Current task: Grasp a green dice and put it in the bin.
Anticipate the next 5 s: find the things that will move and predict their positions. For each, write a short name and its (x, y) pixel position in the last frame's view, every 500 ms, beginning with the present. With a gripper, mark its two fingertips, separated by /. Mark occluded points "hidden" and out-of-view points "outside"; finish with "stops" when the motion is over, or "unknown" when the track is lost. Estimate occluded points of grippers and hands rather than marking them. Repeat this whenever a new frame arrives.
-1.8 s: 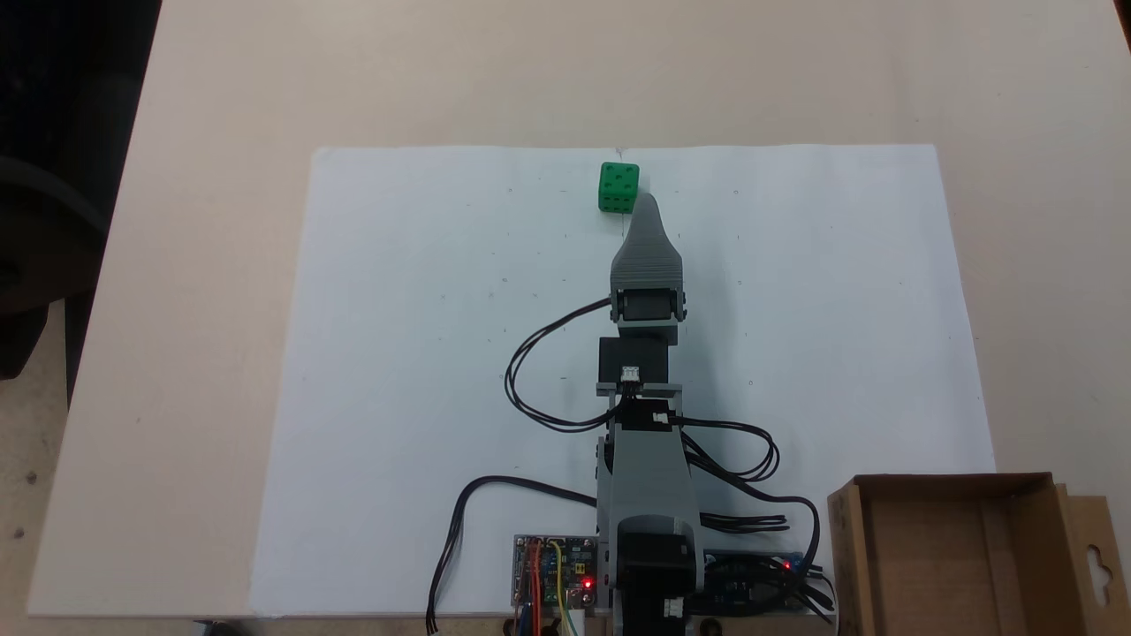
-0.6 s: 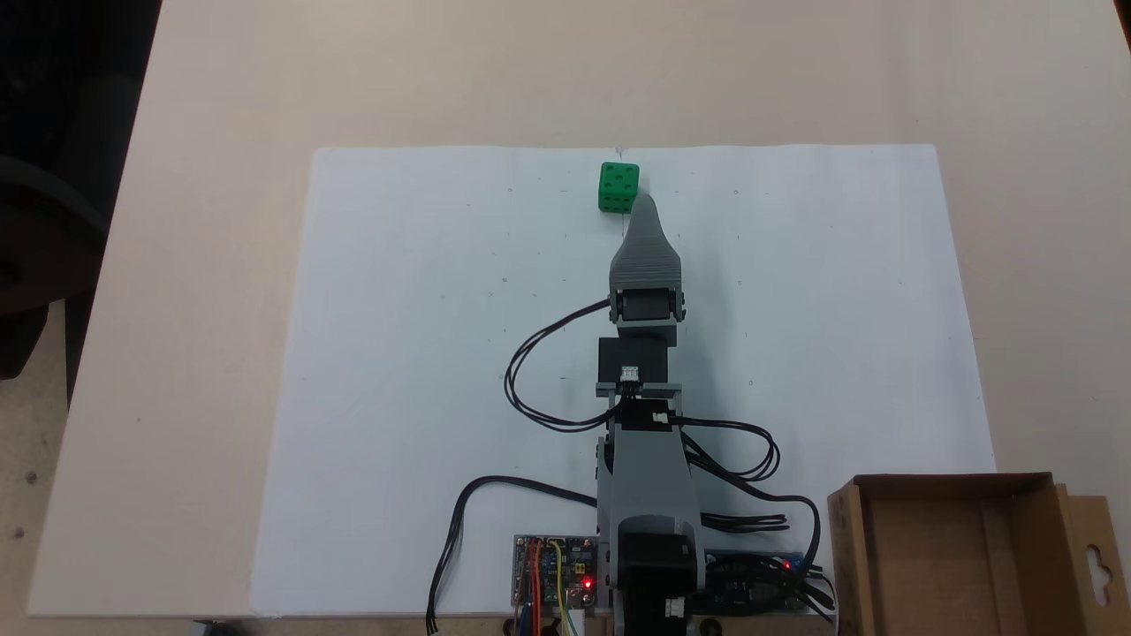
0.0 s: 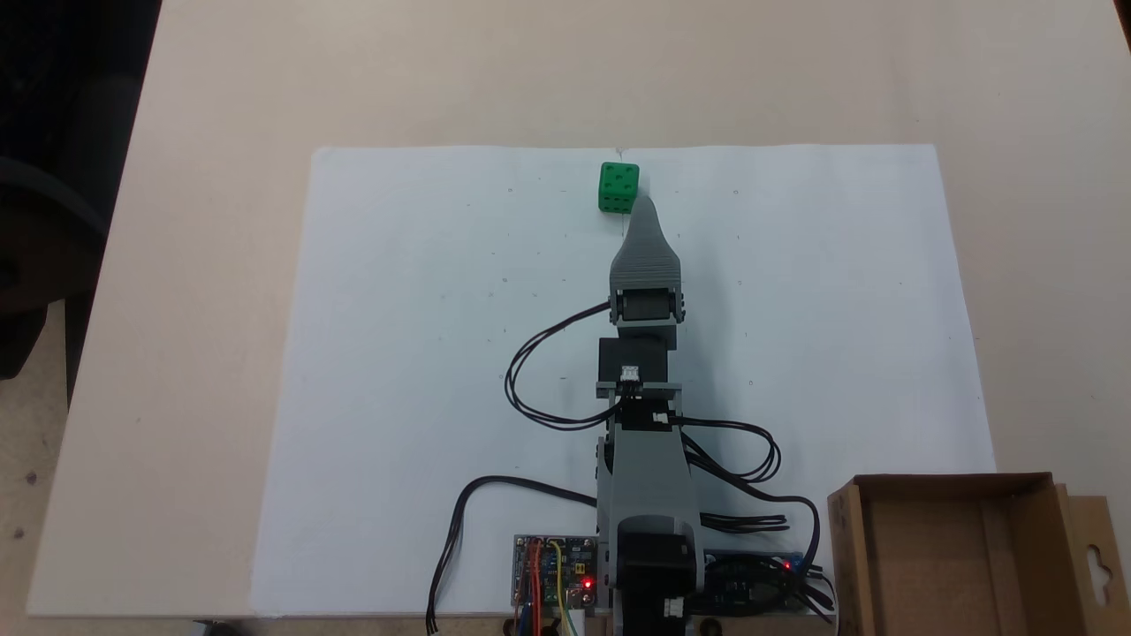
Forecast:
gripper: (644, 204)/(643, 228) (659, 181)/(657, 219) (647, 168)/(646, 226) (634, 163)/(633, 224) (631, 145)/(627, 200) (622, 122)/(611, 175) (612, 134)/(602, 185) (616, 146)/(606, 192) (625, 149)/(614, 195) (622, 155)/(612, 198) (614, 175)/(608, 200)

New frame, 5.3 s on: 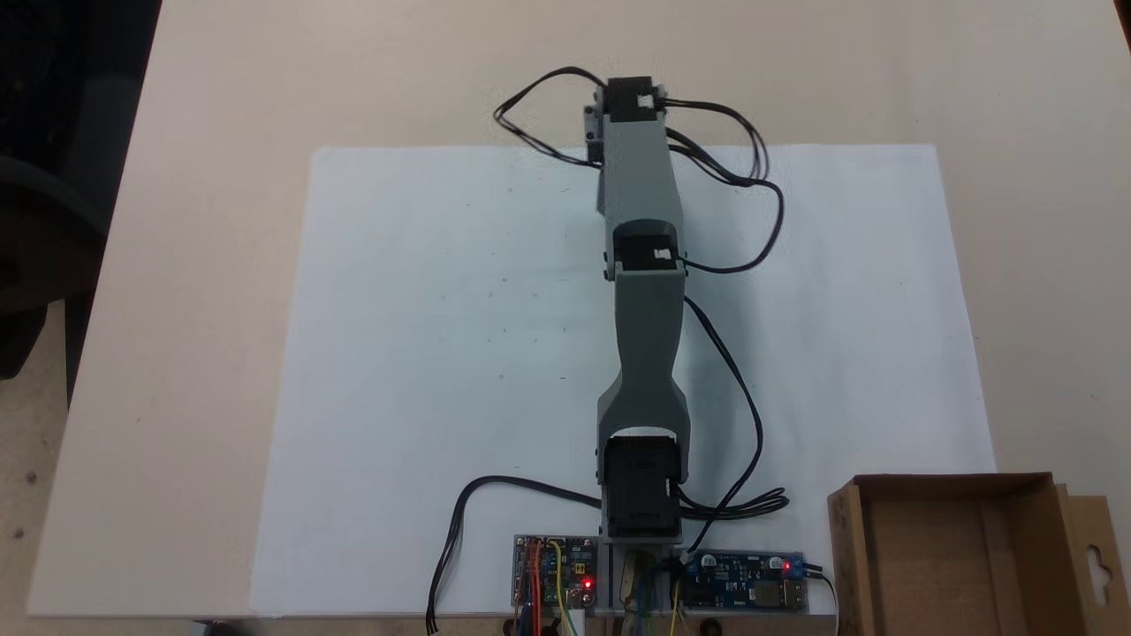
gripper: (626, 166)/(619, 191) (805, 132)/(783, 159) (987, 269)/(949, 287) (1071, 458)/(1026, 466) (1049, 551)/(1007, 557) (1026, 550)/(964, 561) (1101, 541)/(1019, 558) outside/(1058, 270) (854, 40)/(813, 104) (668, 110)/(659, 171) (649, 189)/(643, 241)

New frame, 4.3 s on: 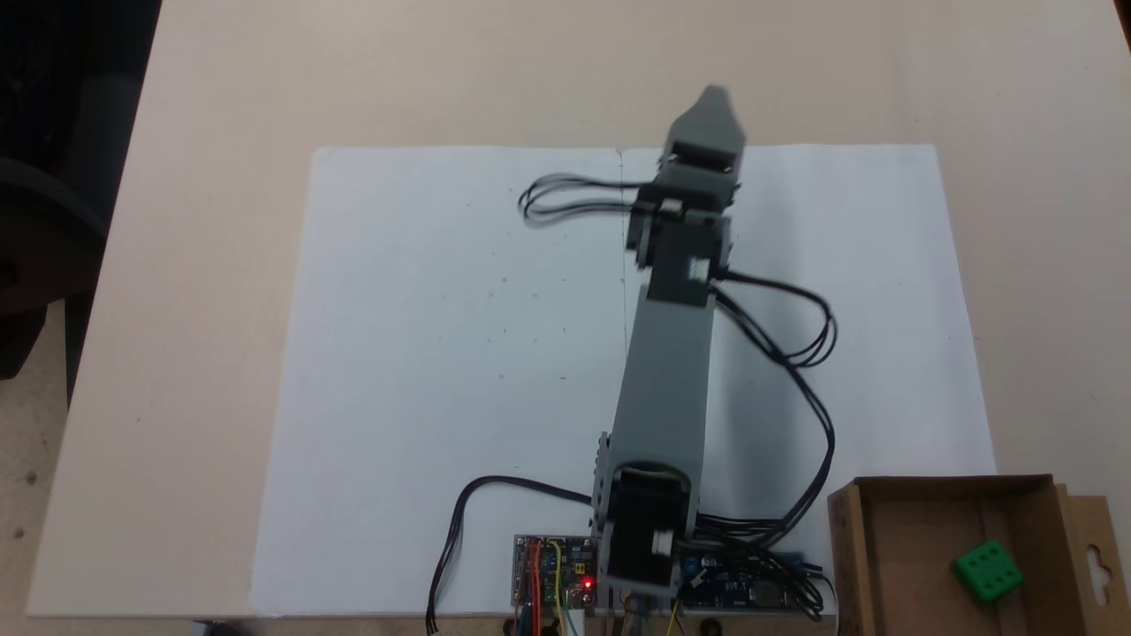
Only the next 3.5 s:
gripper: (705, 77)/(686, 141) (659, 159)/(651, 214) (646, 229)/(640, 275) (650, 211)/(644, 246) (652, 206)/(646, 237) stops

